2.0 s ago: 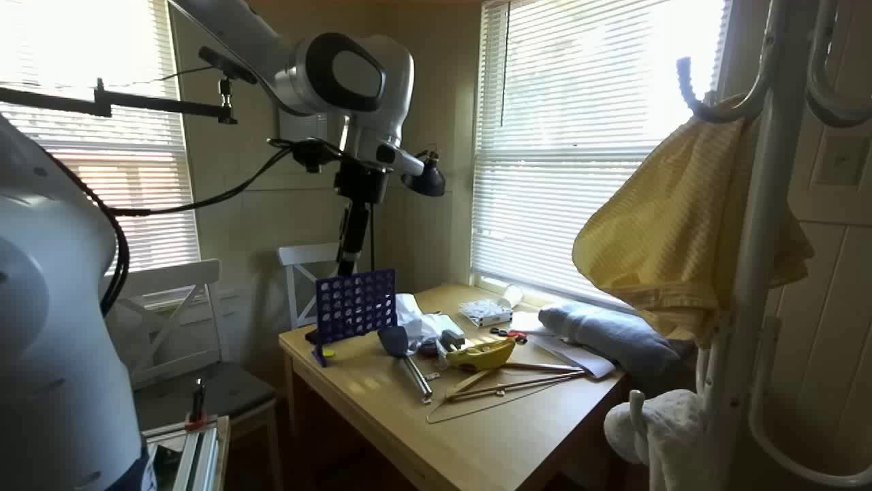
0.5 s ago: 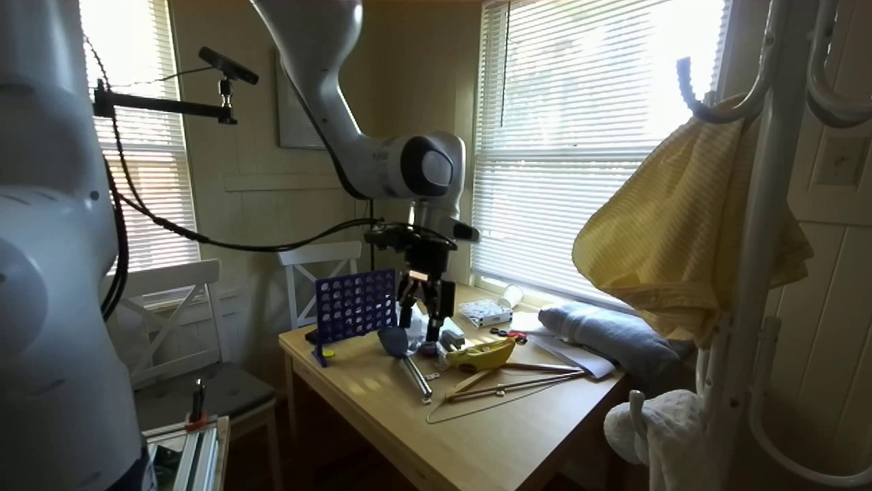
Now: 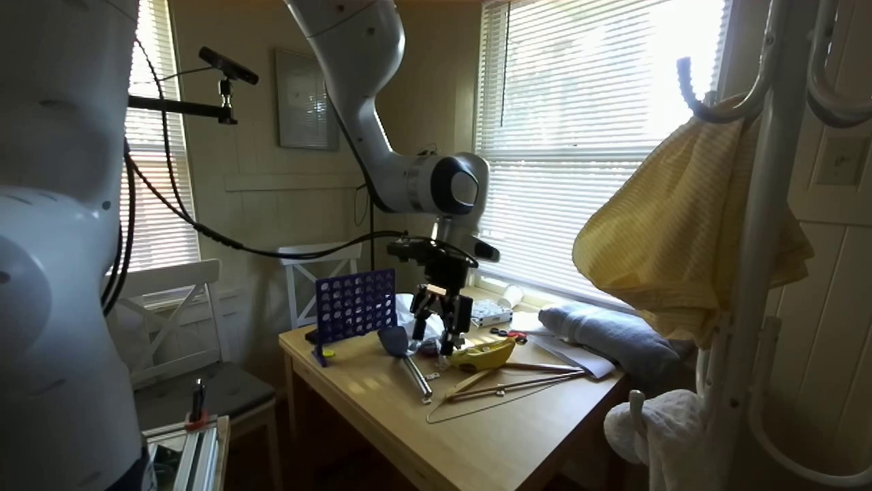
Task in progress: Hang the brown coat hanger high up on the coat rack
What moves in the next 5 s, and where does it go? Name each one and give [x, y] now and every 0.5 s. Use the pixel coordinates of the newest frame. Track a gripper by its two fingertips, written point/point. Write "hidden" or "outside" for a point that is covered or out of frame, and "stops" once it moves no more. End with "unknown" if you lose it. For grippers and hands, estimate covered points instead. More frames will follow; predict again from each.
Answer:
gripper: [447, 354]/[420, 341] [459, 349]/[432, 338] [470, 357]/[445, 352] [474, 356]/[448, 350] [480, 372]/[453, 358] [471, 388]/[444, 374] [471, 387]/[443, 374] [474, 388]/[447, 375] [478, 384]/[452, 372] [478, 380]/[452, 368] [485, 376]/[458, 365]

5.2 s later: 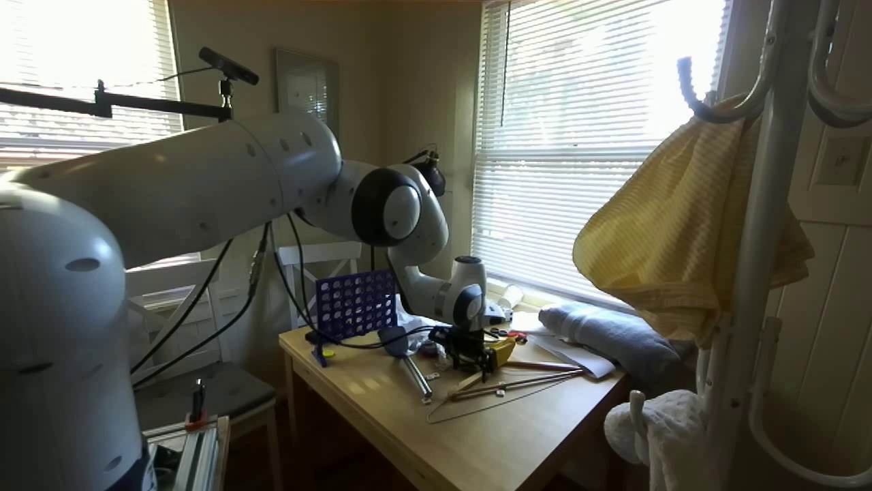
brown wooden coat hanger: [512, 379] [512, 379] [512, 379] [514, 376] [516, 361] [519, 348] [508, 333] [499, 304] [514, 272] [529, 240] [537, 203]
gripper: [484, 380]/[458, 368] [485, 382]/[461, 371] [482, 381]/[471, 376] [480, 380]/[473, 377] [481, 363]/[475, 361] [499, 345]/[493, 344] [468, 342]/[462, 341] [466, 326]/[459, 327] [504, 304]/[498, 305] [507, 271]/[502, 273] [505, 237]/[503, 241]

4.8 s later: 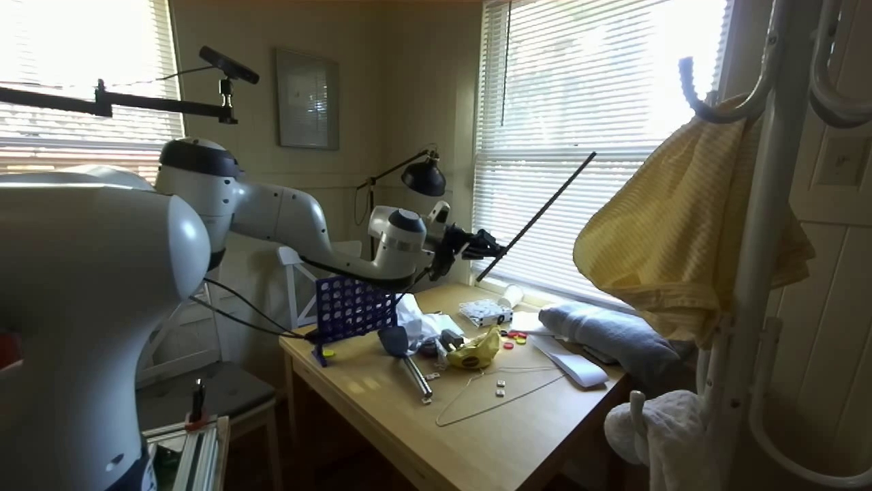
brown wooden coat hanger: [537, 217] [539, 188] [548, 186] [563, 171] [563, 141] [543, 57] [553, 0] [569, 0] [589, 0] [599, 0] [601, 0]
gripper: [503, 251]/[499, 254] [504, 232]/[502, 235] [512, 233]/[510, 236] [523, 220]/[520, 221] [524, 198]/[523, 200] [531, 97]/[531, 98] [552, 20]/[553, 19] outside outside outside outside

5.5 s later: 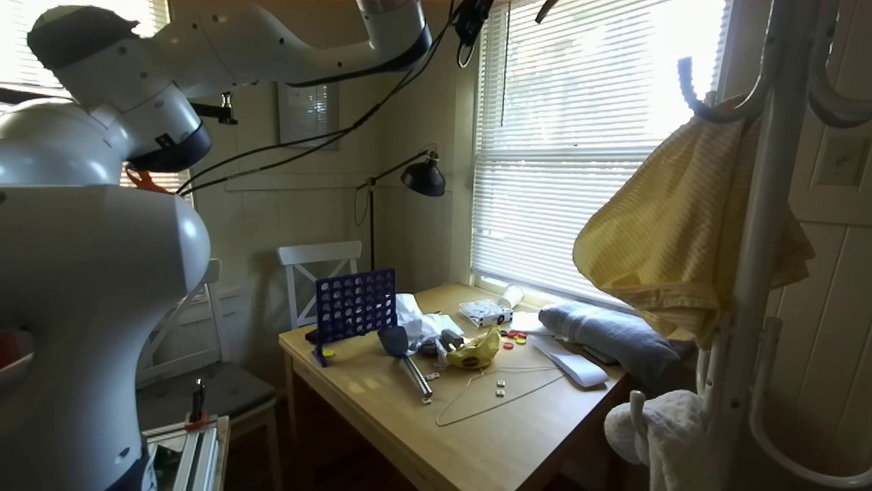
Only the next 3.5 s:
brown wooden coat hanger: [604, 0] hidden [609, 0] [606, 0] hidden hidden hidden [736, 41]

